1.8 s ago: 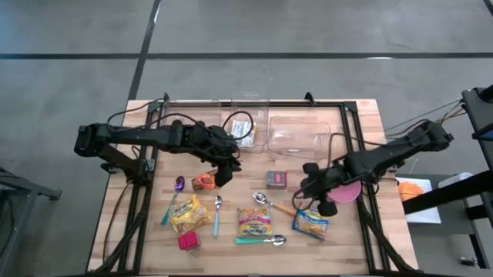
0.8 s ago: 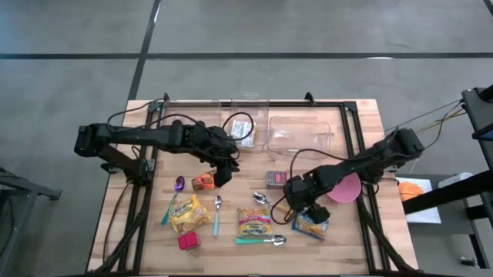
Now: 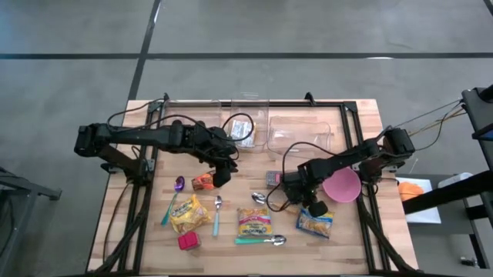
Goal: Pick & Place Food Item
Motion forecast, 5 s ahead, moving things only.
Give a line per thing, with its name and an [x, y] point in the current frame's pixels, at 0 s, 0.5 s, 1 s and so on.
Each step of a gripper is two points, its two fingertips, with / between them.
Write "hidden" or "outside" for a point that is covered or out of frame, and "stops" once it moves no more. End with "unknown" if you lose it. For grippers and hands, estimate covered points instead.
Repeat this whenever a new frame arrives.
blue snack bag: [314, 222] [310, 222] [298, 210] [288, 199] [280, 191] [280, 192] stops
robot's right gripper: [304, 206]/[304, 206] [305, 204]/[305, 204] [306, 198]/[306, 198] [298, 191]/[298, 191] [297, 187]/[297, 187] [295, 184]/[295, 184] [292, 184]/[292, 174] [286, 188]/[287, 175] [286, 188]/[288, 176] [288, 192]/[289, 186] [289, 188]/[289, 188]

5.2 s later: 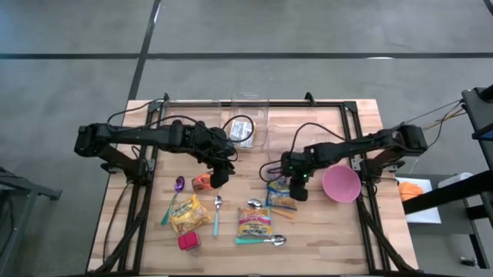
blue snack bag: [281, 195] [283, 187] [283, 181] [272, 157] [254, 119] [248, 116] [248, 110] [248, 112] [244, 121] stops
robot's left gripper: [233, 169]/[234, 173] [234, 168]/[234, 173] [233, 168]/[234, 173] [233, 167]/[234, 172] [230, 155]/[232, 160] [227, 147]/[227, 152] [221, 147]/[221, 151] stops
robot's right gripper: [290, 188]/[290, 188] [292, 184]/[292, 184] [291, 180]/[291, 180] [278, 154]/[278, 154] [258, 116]/[258, 116] [253, 112]/[253, 112] [253, 109]/[253, 109] [255, 108]/[255, 108] [244, 126]/[244, 126] stops

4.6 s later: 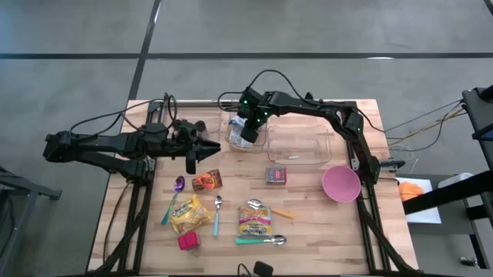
robot's left gripper: [220, 145]/[221, 149] [220, 146]/[221, 150] [220, 146]/[221, 150] [220, 146]/[221, 150] [220, 147]/[221, 151] [224, 152]/[225, 155] [224, 154]/[225, 158] [224, 158]/[225, 162] [221, 160]/[222, 164] stops
robot's right gripper: [245, 129]/[245, 129] [245, 130]/[245, 130] [247, 133]/[247, 133] [245, 140]/[246, 135] [246, 137]/[248, 128] [258, 155]/[259, 144] [290, 174]/[293, 164] [288, 200]/[289, 192] [281, 211]/[284, 198] [278, 218]/[280, 205] [277, 217]/[279, 208]

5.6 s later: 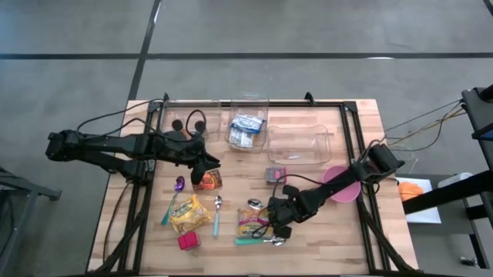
orange-handled spoon: [271, 209] [276, 206] [279, 197] [284, 178] [295, 146] [300, 134] [297, 144] [295, 151] stops
robot's left gripper: [220, 162]/[220, 166] [219, 162]/[220, 166] [219, 162]/[220, 166] [219, 162]/[220, 166] [221, 153]/[222, 157] [221, 150]/[223, 154] stops
robot's right gripper: [279, 211]/[279, 209] [283, 209]/[284, 207] [285, 204]/[285, 202] [293, 184]/[293, 182] [305, 153]/[305, 151] [310, 140]/[310, 138] [306, 148]/[306, 146] [303, 151]/[303, 150] [301, 155]/[301, 154] stops

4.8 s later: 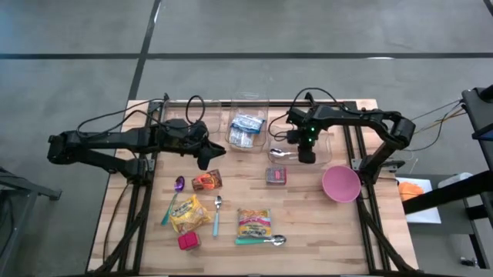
robot's right gripper: [300, 157]/[300, 156] [302, 157]/[302, 156] [304, 158]/[304, 156] [304, 159]/[304, 155] [303, 161]/[304, 153] [301, 157]/[302, 150] [301, 156]/[303, 149] [294, 148]/[296, 142] [294, 147]/[296, 140] [290, 144]/[292, 136] [291, 146]/[293, 137]

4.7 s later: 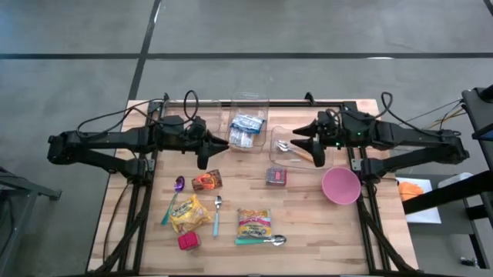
robot's left gripper: [229, 144]/[229, 147] [229, 147]/[229, 151] [228, 152]/[228, 156] [225, 162]/[226, 166] [224, 167]/[224, 170] [223, 167]/[224, 171] [224, 167]/[225, 171] [214, 175]/[215, 178] [204, 168]/[206, 172] [207, 169]/[210, 179] [212, 170]/[213, 179]
robot's right gripper: [290, 142]/[292, 133] [289, 159]/[291, 149] [295, 173]/[299, 164] [293, 192]/[296, 183] [280, 212]/[284, 203] [273, 212]/[279, 206] [277, 187]/[285, 184] [261, 205]/[263, 195] [259, 201]/[263, 192] [260, 202]/[263, 193] [263, 208]/[266, 198]

